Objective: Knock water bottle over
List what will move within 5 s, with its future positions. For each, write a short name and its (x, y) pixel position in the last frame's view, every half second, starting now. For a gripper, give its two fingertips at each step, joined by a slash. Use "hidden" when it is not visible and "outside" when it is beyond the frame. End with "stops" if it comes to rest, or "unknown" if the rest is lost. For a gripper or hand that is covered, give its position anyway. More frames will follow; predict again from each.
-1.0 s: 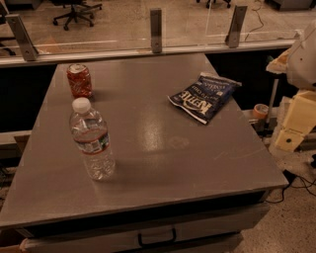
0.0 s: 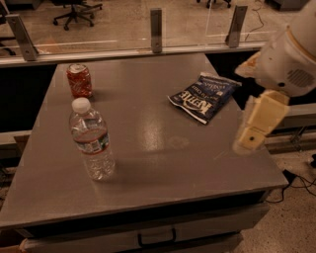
clear plastic water bottle: (92, 141) (92, 141) (92, 141) (92, 141) (92, 141) (92, 141) (92, 141) (94, 138) (112, 123) (143, 99) (155, 98)
robot gripper with yellow fingers: (241, 150)/(237, 71) (190, 150)/(194, 76) (159, 149)/(170, 78) (144, 153)/(157, 84) (121, 159)/(135, 92) (102, 161)/(117, 101) (80, 163)/(96, 111) (77, 150)/(91, 116) (94, 130)/(107, 103) (125, 105)/(137, 83) (138, 104)/(148, 82)

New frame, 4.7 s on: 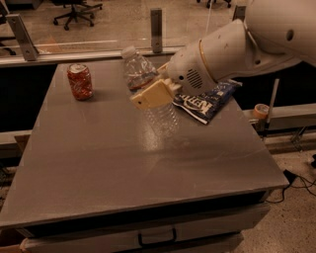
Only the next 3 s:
clear plastic water bottle: (151, 93) (157, 100) (153, 105) (145, 110) (141, 119) (146, 116) (151, 112)
robot gripper with yellow fingers: (133, 101)/(146, 79) (140, 106)/(150, 84) (137, 110)/(145, 89) (128, 116)/(137, 94) (119, 126)/(133, 100) (124, 124)/(138, 98) (129, 122)/(144, 96)

